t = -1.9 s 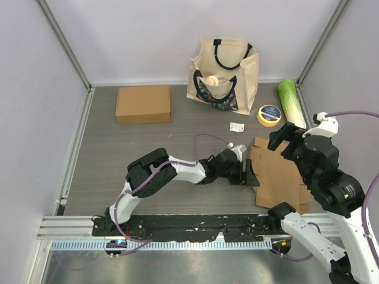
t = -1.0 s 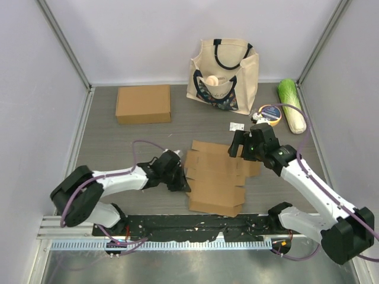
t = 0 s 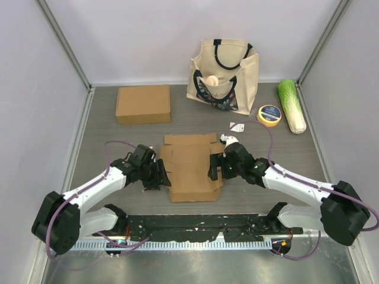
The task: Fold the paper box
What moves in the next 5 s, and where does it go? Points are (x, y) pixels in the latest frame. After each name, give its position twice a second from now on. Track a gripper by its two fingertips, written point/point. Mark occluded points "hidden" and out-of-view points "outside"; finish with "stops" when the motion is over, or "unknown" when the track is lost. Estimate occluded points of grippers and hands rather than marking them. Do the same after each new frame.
robot's left gripper: (160, 188)/(170, 184) (163, 183)/(173, 178) (165, 184)/(174, 179) (153, 165)/(169, 157) (162, 143)/(171, 140) (164, 145)/(170, 143) (164, 144)/(172, 140) (170, 144)/(170, 143) (177, 133)/(177, 133) (179, 135)/(179, 135) (177, 134)/(184, 133)
robot's right gripper: (209, 174)/(226, 171) (214, 177)/(224, 176) (215, 180)/(215, 180) (218, 177)/(219, 177) (217, 179)/(217, 179) (217, 178)/(217, 178) (217, 178)/(218, 178) (213, 168)/(227, 166) (192, 132)/(204, 120) (192, 144)/(197, 137) (193, 143)/(193, 143)

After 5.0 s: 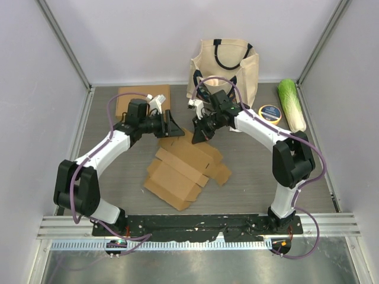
foldable brown cardboard box blank: (185, 168) (185, 164) (185, 162) (186, 162) (187, 162) (193, 159) (195, 163) (195, 166) (195, 167) (197, 167) (201, 157)
robot's left gripper: (178, 134)/(185, 133) (177, 142)/(185, 141) (150, 151)/(152, 150) (162, 144)/(163, 143) (170, 146)/(170, 146) (162, 148)/(168, 144) (171, 132)/(179, 131) (173, 134)/(179, 134) (173, 129)/(180, 129) (179, 133)/(179, 133) (175, 135)/(175, 135)
robot's right gripper: (193, 143)/(193, 142) (195, 140)/(195, 140) (196, 139)/(196, 138) (197, 138)/(197, 138) (197, 138)/(197, 138) (201, 136)/(201, 136) (197, 140)/(197, 139) (197, 140)/(197, 140) (197, 141)/(197, 141) (196, 142)/(197, 138) (202, 126)/(217, 124)

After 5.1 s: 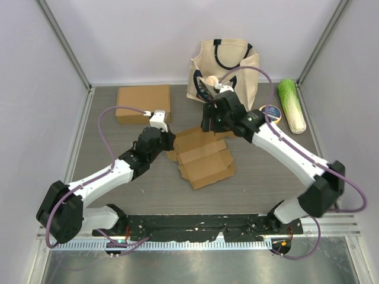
foldable brown cardboard box blank: (202, 156) (203, 157) (204, 158) (213, 168) (211, 161) (206, 151) (207, 152) (210, 152) (209, 154) (209, 157) (208, 159)
robot's left gripper: (174, 135)/(175, 135) (177, 136)/(177, 136) (179, 138)/(179, 138) (171, 141)/(181, 144) (151, 152)/(165, 150) (156, 150)/(162, 147) (175, 154)/(179, 153) (182, 156)/(190, 155) (181, 151)/(188, 152) (182, 149)/(186, 149) (180, 153)/(184, 154)
robot's right gripper: (202, 126)/(216, 126) (192, 129)/(200, 140) (193, 129)/(196, 137) (200, 144)/(200, 145) (200, 138)/(200, 138) (197, 137)/(197, 137) (198, 138)/(198, 138) (200, 136)/(200, 136) (195, 140)/(195, 140) (197, 140)/(197, 140) (196, 143)/(196, 143)

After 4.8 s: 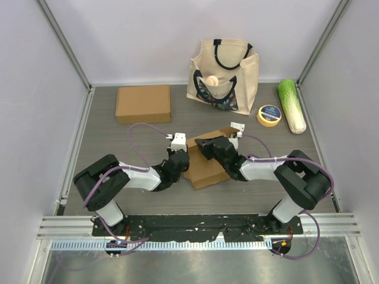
foldable brown cardboard box blank: (208, 159) (208, 161) (206, 164) (203, 167) stops
robot's right gripper: (196, 141)/(196, 141) (196, 145)/(196, 145) (196, 146)/(196, 146) (204, 144)/(218, 149) (213, 148)/(225, 149) (213, 149)/(219, 152) (216, 147)/(217, 148) (233, 155)/(233, 155) (229, 158)/(230, 158) (221, 157)/(221, 157) (224, 159)/(224, 159)

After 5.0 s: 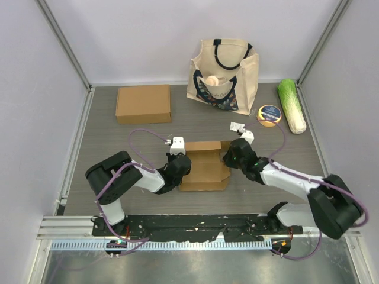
foldable brown cardboard box blank: (203, 166) (204, 166) (204, 166) (201, 164) (193, 150) (192, 144) stops
robot's left gripper: (180, 153)/(181, 153) (180, 154)/(181, 154) (180, 154)/(180, 154) (166, 156)/(181, 157) (192, 169)/(193, 170) (204, 165)/(205, 165) (206, 163)/(207, 163) stops
robot's right gripper: (225, 158)/(226, 158) (237, 154)/(248, 156) (234, 152)/(234, 152) (231, 153)/(231, 153) (227, 155)/(227, 155) (225, 153)/(225, 153) (216, 153)/(216, 153) (204, 153)/(211, 154) (223, 134)/(235, 136) (222, 153)/(233, 152) (206, 145)/(215, 140)

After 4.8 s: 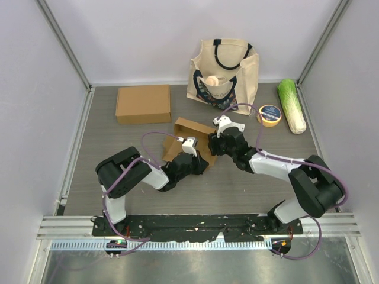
foldable brown cardboard box blank: (190, 143) (188, 144) (189, 148) (190, 154) (191, 160) (192, 163) stops
robot's left gripper: (208, 163)/(208, 163) (207, 163)/(208, 163) (205, 164)/(206, 164) (170, 145)/(180, 144) (152, 159)/(167, 157) (163, 154)/(169, 153) (166, 151)/(167, 151) (165, 152)/(166, 152) stops
robot's right gripper: (209, 145)/(218, 141) (205, 141)/(214, 138) (206, 139)/(211, 138) (204, 139)/(205, 139) (202, 143)/(203, 142) (202, 143)/(203, 142) (203, 141)/(204, 141) (201, 144)/(208, 143) (206, 149)/(219, 145) (203, 143)/(207, 142) (202, 146)/(213, 145)

